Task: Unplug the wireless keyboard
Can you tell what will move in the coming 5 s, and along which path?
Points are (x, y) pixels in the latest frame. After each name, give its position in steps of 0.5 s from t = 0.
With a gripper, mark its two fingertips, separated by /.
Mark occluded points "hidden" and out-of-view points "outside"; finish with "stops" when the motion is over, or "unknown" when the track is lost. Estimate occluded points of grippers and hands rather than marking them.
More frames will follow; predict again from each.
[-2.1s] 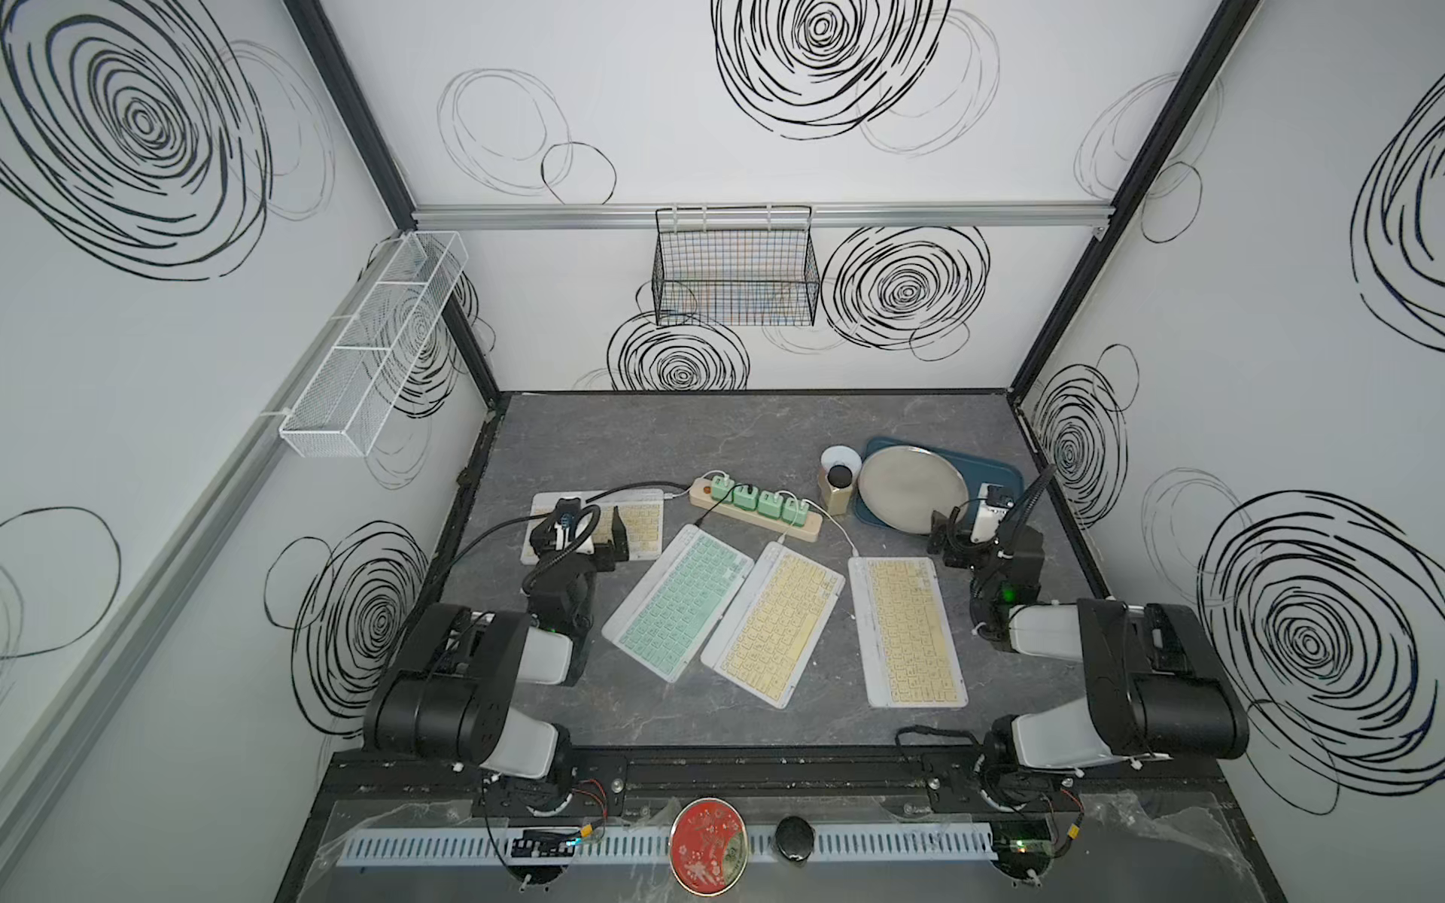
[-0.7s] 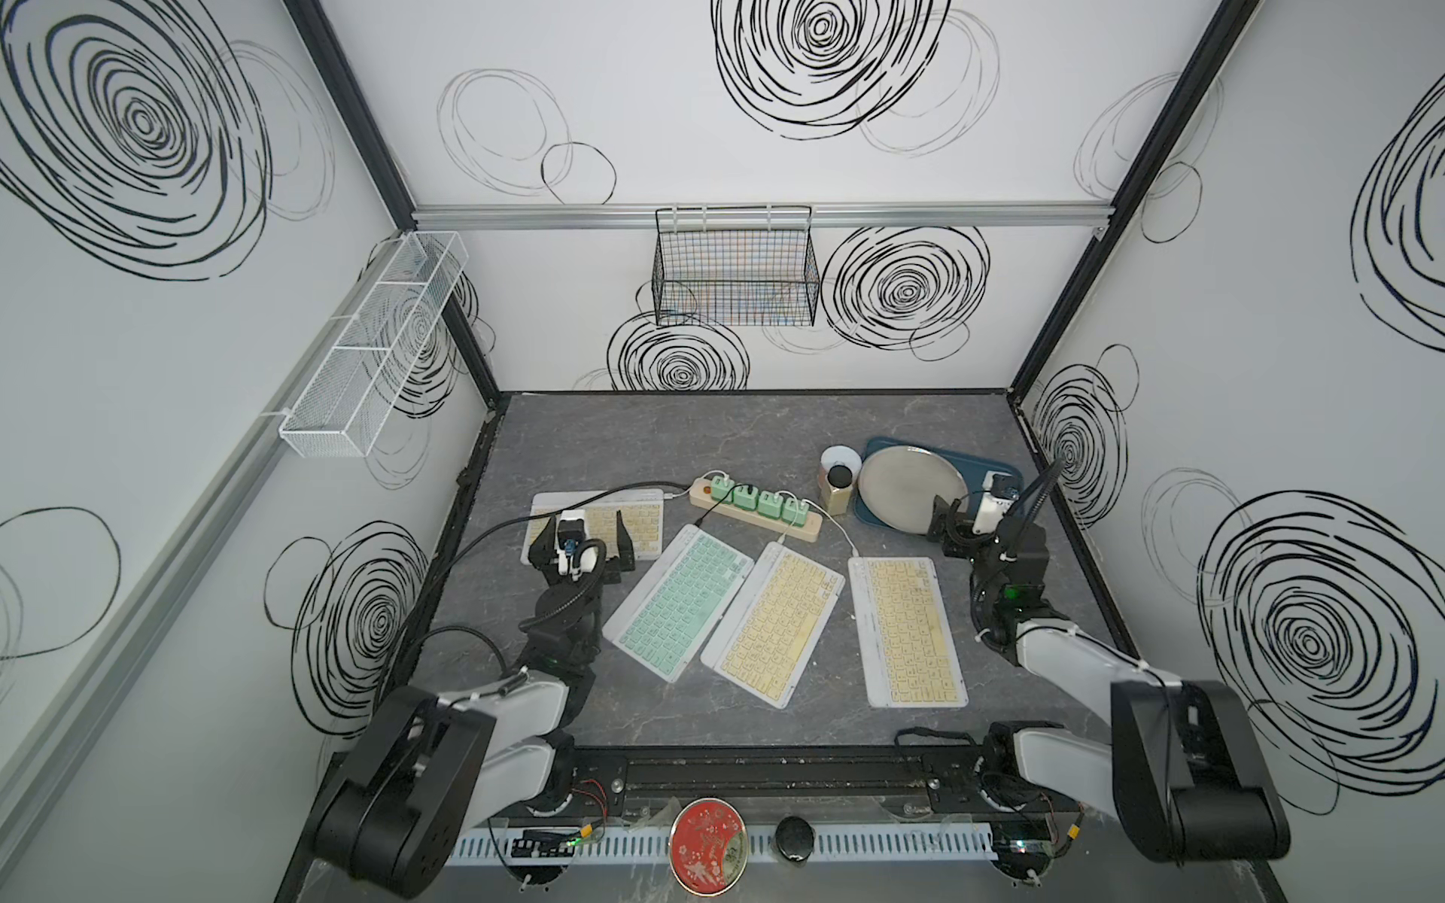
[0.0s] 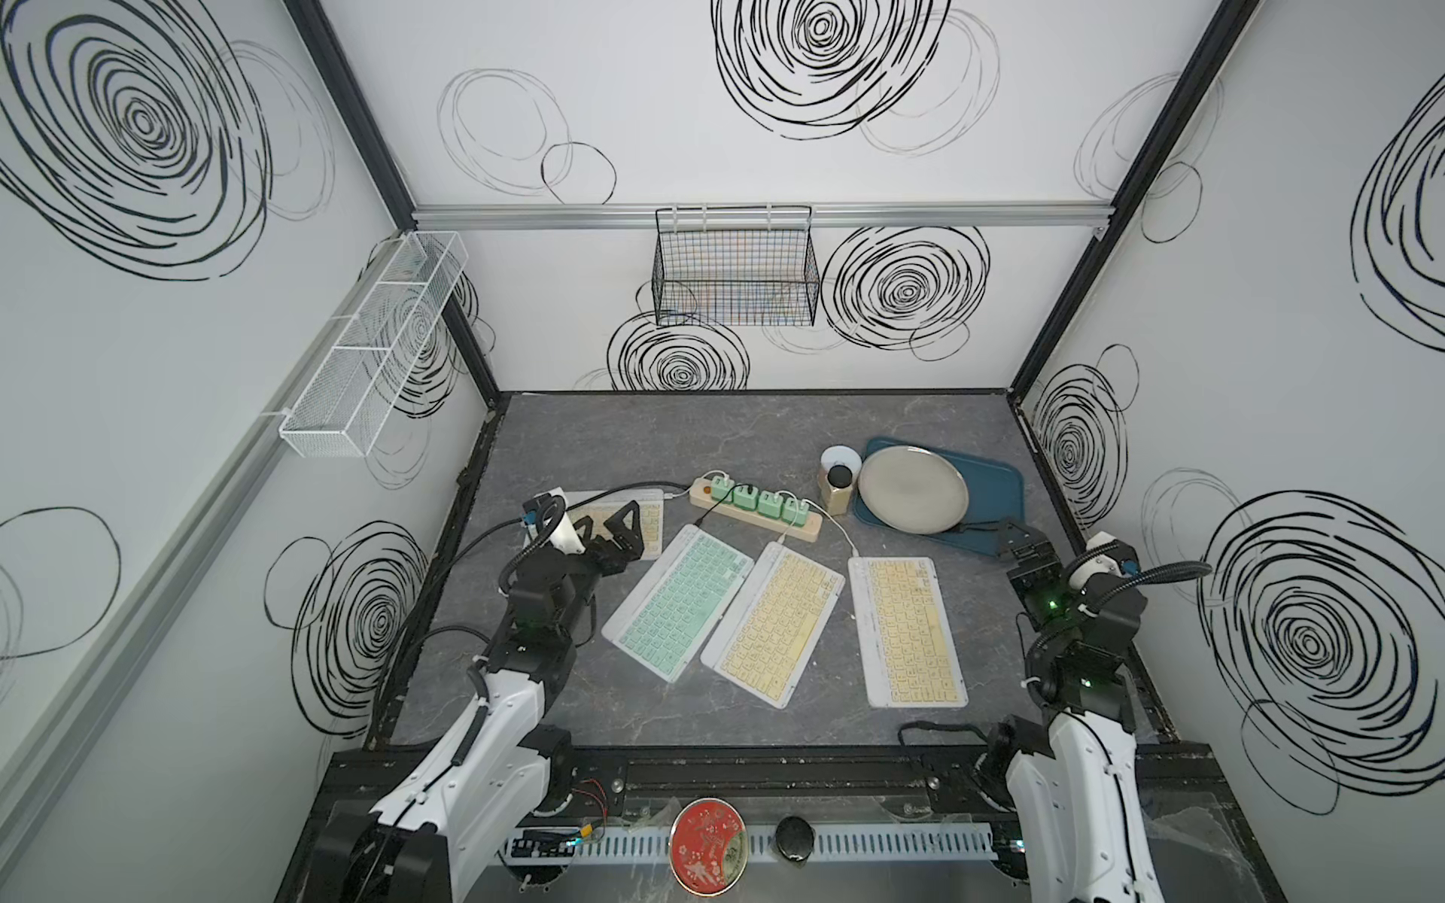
robot's left gripper: (591, 517)/(636, 503) (607, 526)/(656, 517) (657, 541)/(708, 540) (748, 528)/(794, 531) (744, 497)/(779, 494) (740, 489)/(775, 486) (745, 497)/(784, 494) (740, 496)/(778, 489) (741, 505)/(779, 497) (737, 508)/(771, 495) (723, 507)/(757, 491)
robot's right gripper: (1001, 519)/(1022, 558) (946, 534)/(965, 559) (852, 530)/(889, 543) (879, 541)/(912, 554) (815, 537)/(830, 534) (807, 530)/(820, 526) (809, 524)/(825, 517) (796, 523)/(812, 512) (791, 519)/(803, 510) (788, 519)/(798, 510) (775, 516)/(794, 498)

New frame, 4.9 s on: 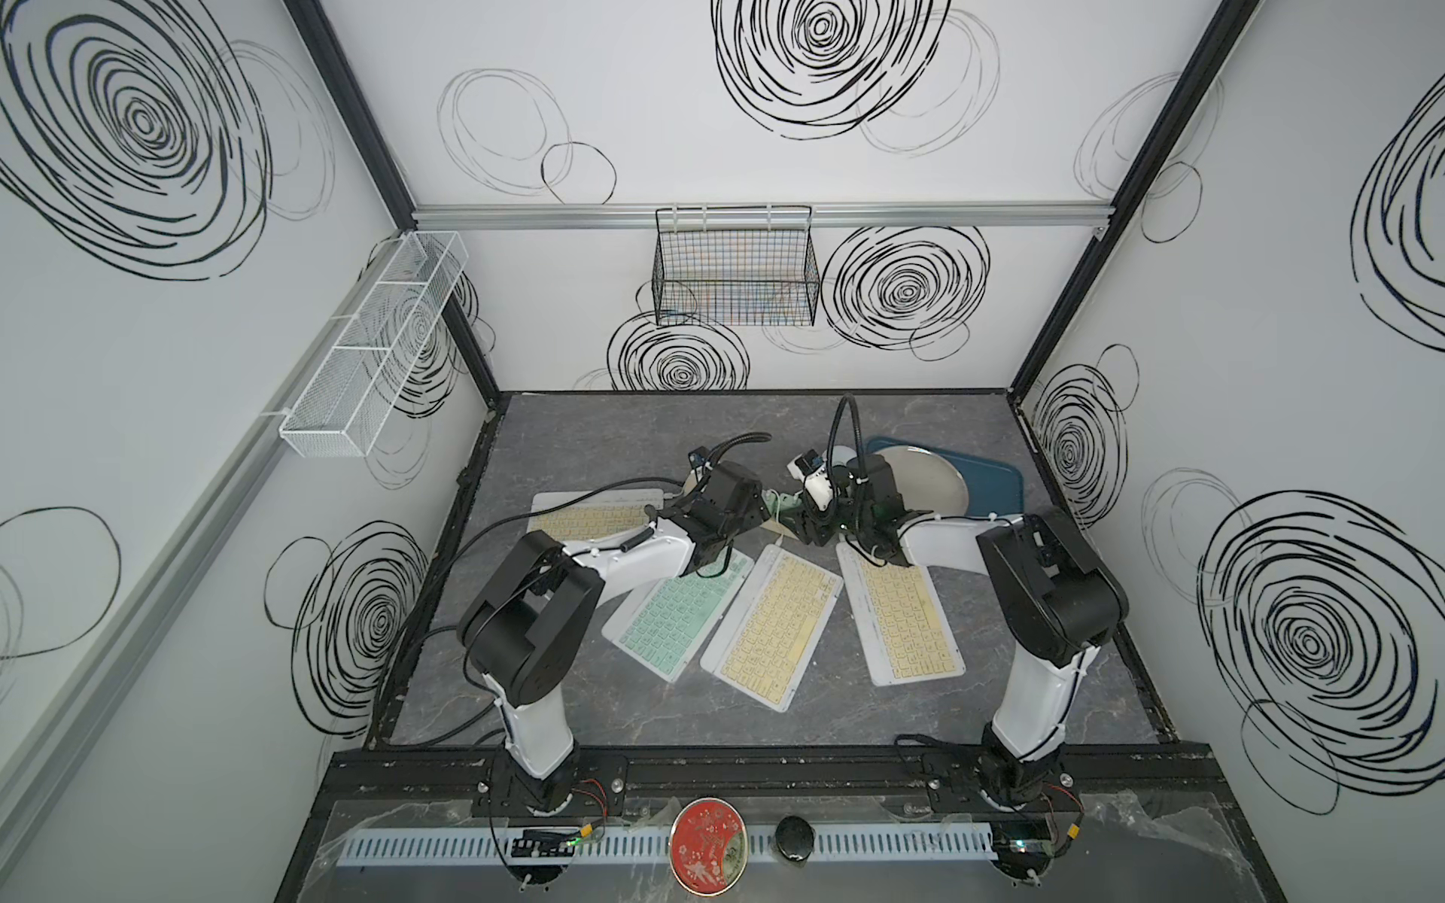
white keyboard with yellow keys: (772, 628) (772, 628) (772, 628) (770, 633) (771, 638) (772, 642) (772, 646) stops

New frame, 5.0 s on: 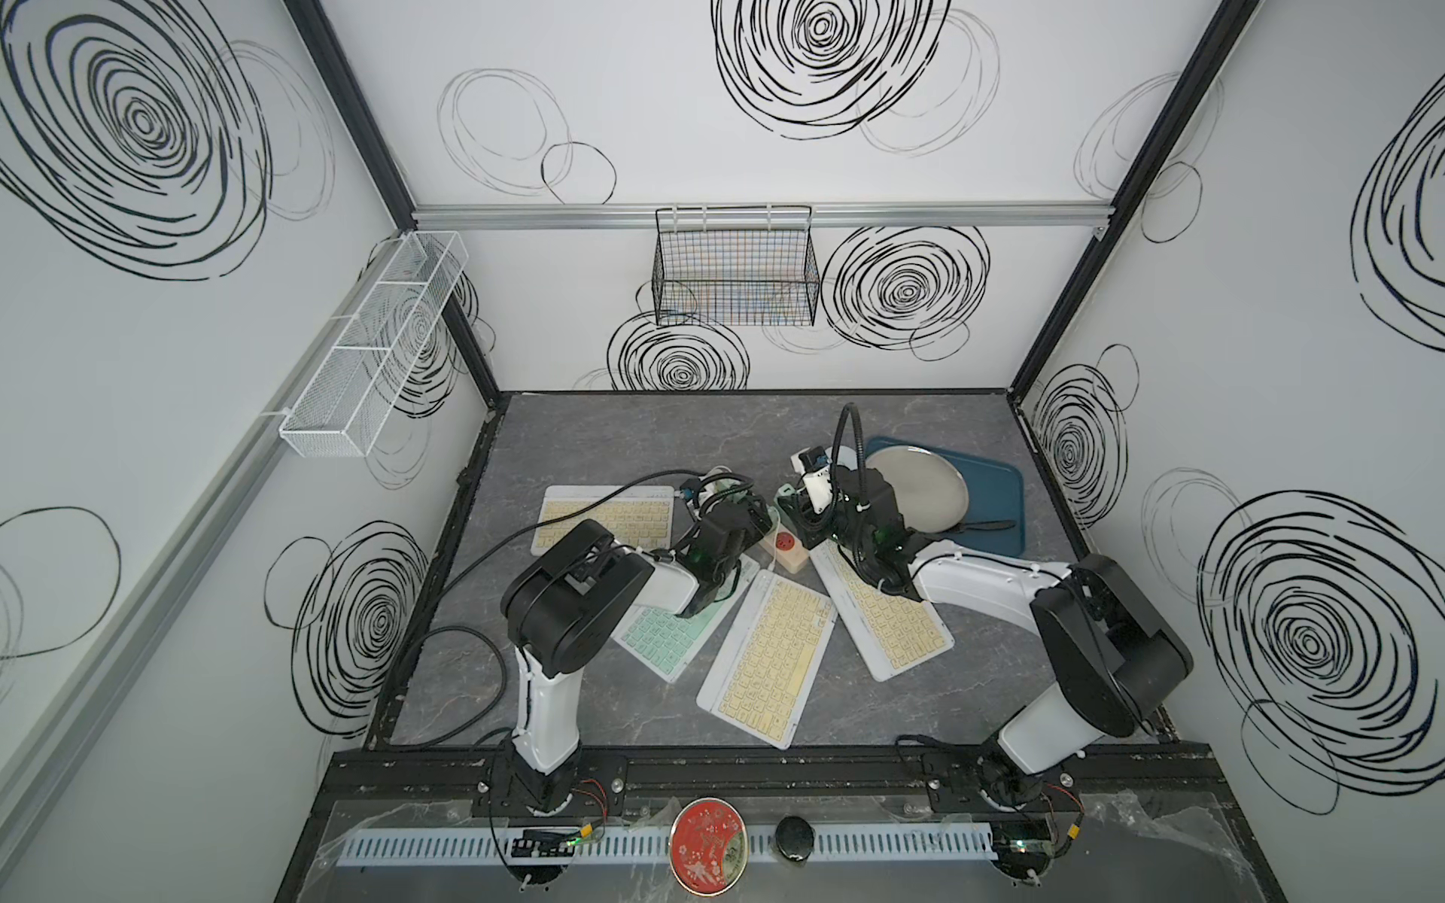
green charger plug: (788, 499) (802, 512) (806, 519) hidden (770, 573) stops
robot's left gripper: (738, 522)/(764, 504) (733, 525)/(760, 507) (712, 530)/(754, 508) (719, 530)/(768, 523) (703, 517)/(758, 534) (710, 495)/(759, 515) (797, 482)/(844, 523) (824, 500)/(830, 534) (819, 511)/(823, 539) (814, 515)/(818, 538) (804, 524)/(807, 536)
robot's right gripper: (779, 501)/(790, 494) (796, 515)/(808, 510) (797, 518)/(809, 514) (791, 538)/(804, 534) (775, 551)/(798, 544) (823, 562)/(856, 563) (889, 577)/(917, 593) (865, 595)/(902, 604) stops

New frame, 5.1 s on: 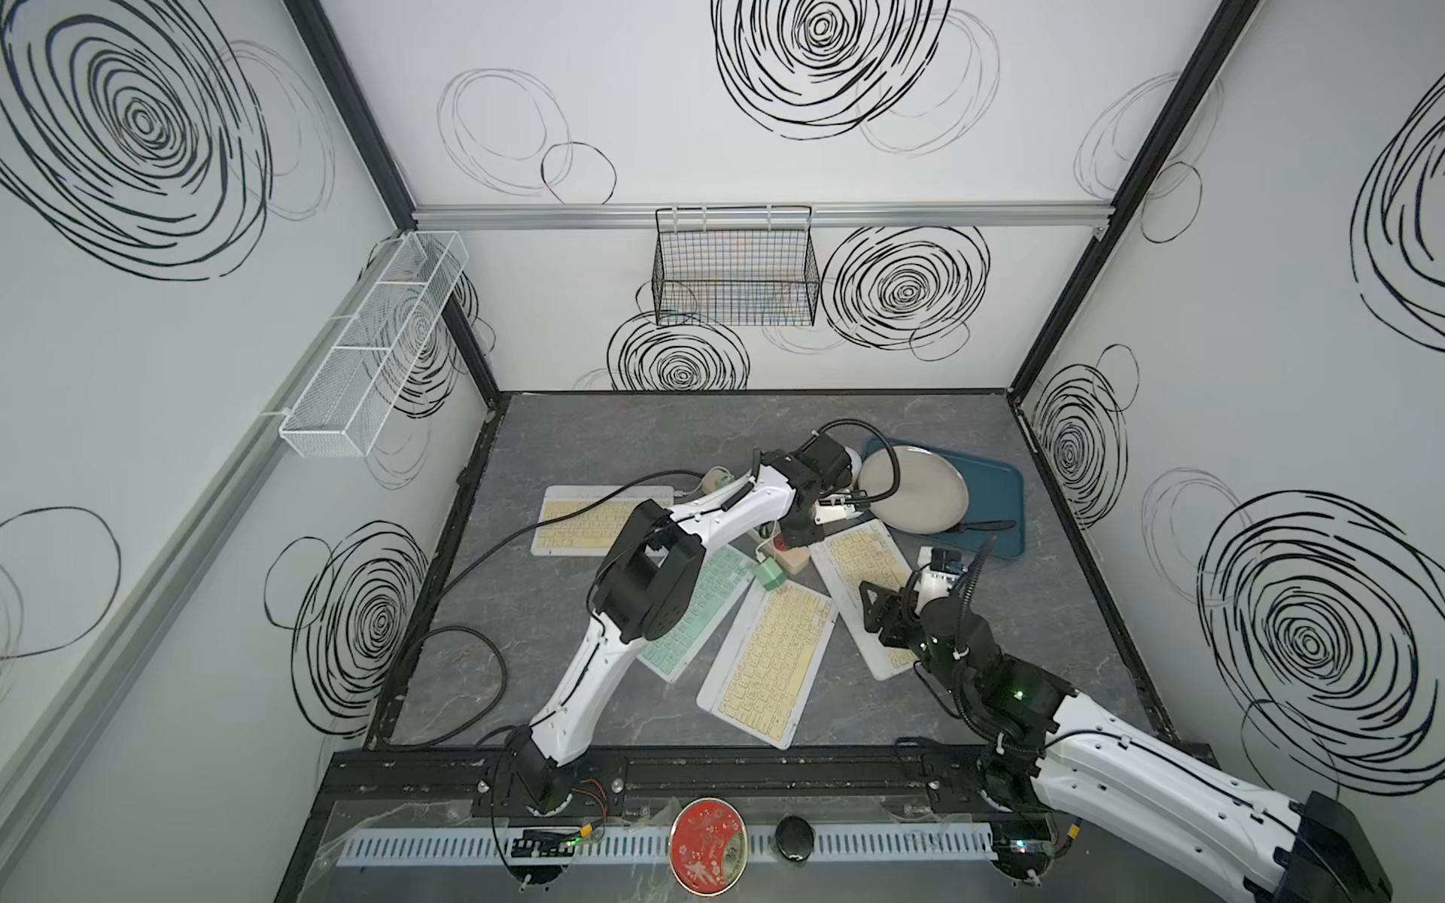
white keyboard with yellow keys: (876, 598) (883, 604) (886, 585) (853, 569) (844, 572) (847, 570) (856, 564) (861, 560) (852, 563) (843, 565) (836, 565)
green charger plug: (770, 573) (779, 566) (811, 548) (777, 563) hidden hidden hidden (782, 555) (777, 551) stops
robot's left gripper: (804, 525)/(805, 532) (821, 531)/(821, 532) (821, 500)/(823, 501) (785, 503)/(787, 504) (760, 500)/(762, 500) (769, 510)/(770, 510) (800, 489)/(802, 490) (812, 488)/(813, 489) (812, 490)/(813, 492) (808, 485)/(809, 486) (805, 477)/(806, 479)
robot's right gripper: (861, 586)/(898, 593) (866, 587)/(898, 598) (868, 564)/(884, 588) (871, 576)/(889, 604) (912, 571)/(929, 606) (904, 581)/(930, 616) (893, 522)/(925, 524) (878, 518)/(900, 506) (883, 514)/(901, 503) (870, 523)/(875, 513) (874, 521)/(884, 516)

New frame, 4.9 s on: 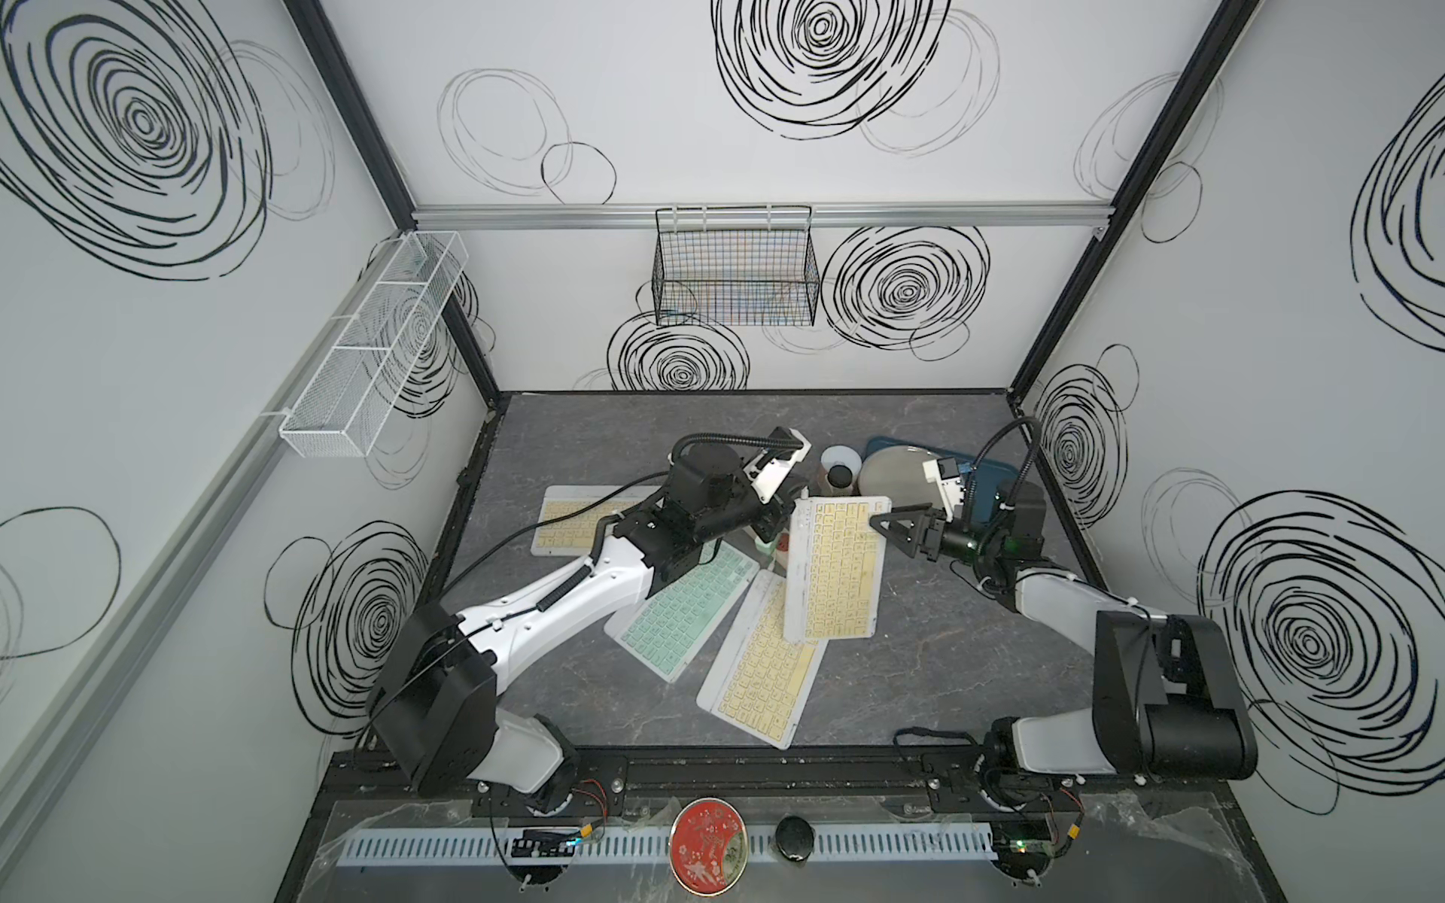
white keyboard with yellow keys: (835, 567) (834, 569) (826, 578) (826, 581) (838, 595) (849, 609) (870, 619) (894, 624) (918, 620) (932, 618) (909, 629)
green charger plug: (768, 544) (773, 545) (766, 541) (769, 534) (785, 538) (801, 541) (815, 550) (827, 557) stops
robot's left gripper: (804, 478)/(805, 480) (805, 477)/(806, 478) (803, 471)/(804, 473) (790, 463)/(791, 464) (776, 406)/(778, 407) (817, 447)/(819, 448) (847, 479)/(848, 480) (861, 480)/(862, 481) (868, 484)/(869, 486) stops
robot's right gripper: (870, 521)/(879, 514) (847, 540)/(851, 526) (847, 542)/(847, 541) (833, 545)/(834, 543) (833, 559)/(834, 558) (864, 560)/(866, 559) (899, 579)/(901, 580) (938, 587)/(939, 588) (968, 605)/(968, 607) (974, 596)/(974, 599) (928, 603)/(929, 605)

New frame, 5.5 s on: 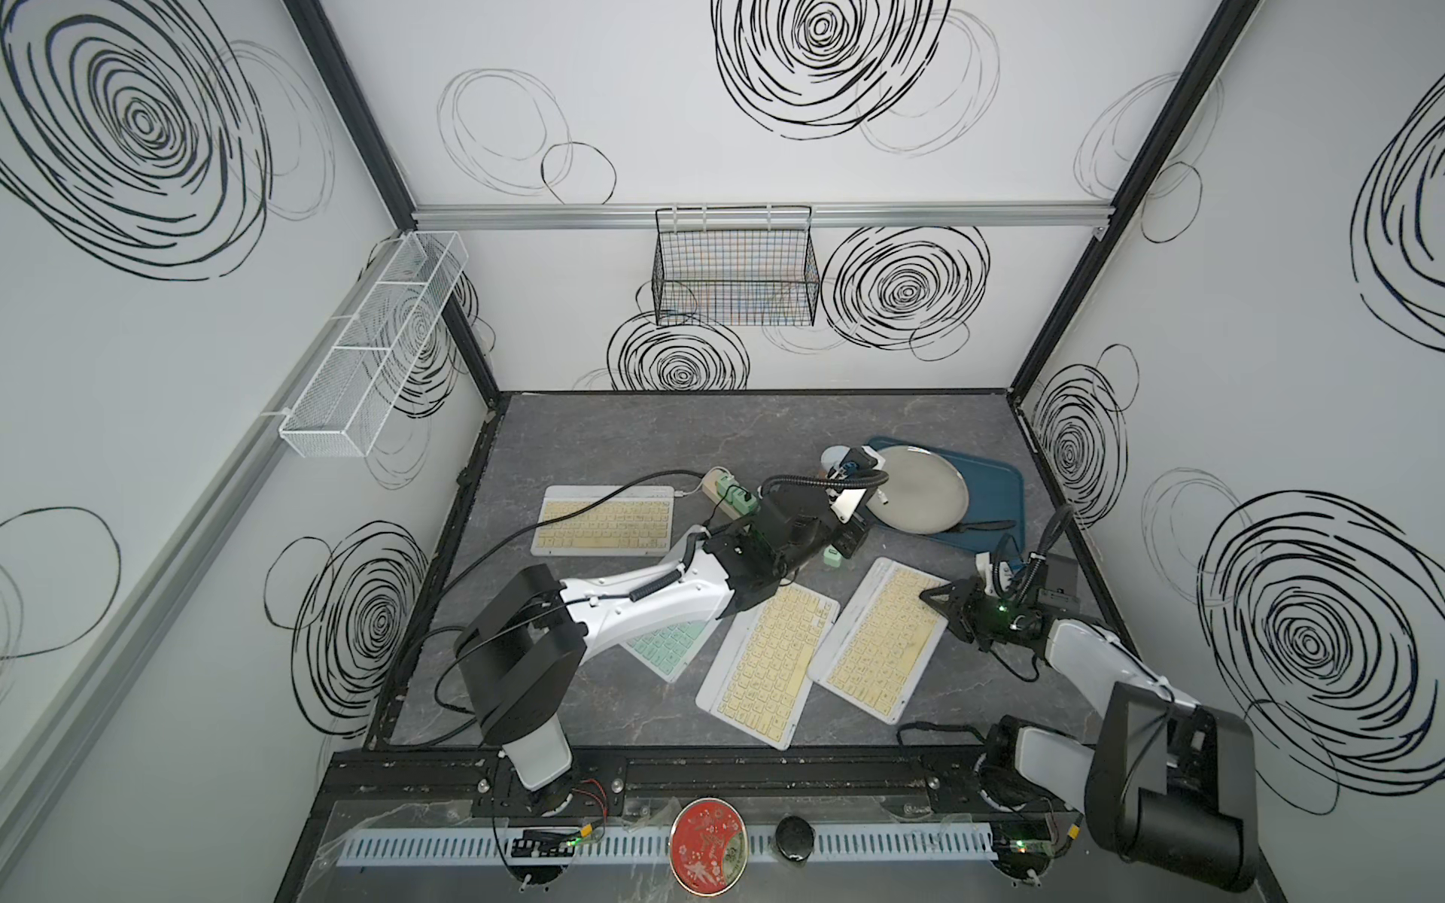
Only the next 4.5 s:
green charger plug: (833, 555) (837, 555) (822, 537) (811, 533) hidden (824, 528) hidden hidden (840, 544) hidden
robot's left gripper: (873, 484)/(874, 486) (872, 483)/(873, 485) (849, 466)/(851, 467) (841, 460)/(842, 460) (846, 461)/(847, 462) (868, 479)/(870, 480) (876, 509)/(877, 510) (847, 502)/(888, 539) (796, 445)/(851, 469) (682, 548)/(734, 559)
robot's right gripper: (919, 596)/(925, 606) (925, 561)/(950, 589) (850, 566)/(886, 574) (824, 592)/(859, 593) (851, 601)/(882, 603) (865, 585)/(897, 591) (926, 554)/(951, 568) (918, 555)/(942, 568) (884, 543)/(912, 549) (797, 577)/(824, 571)

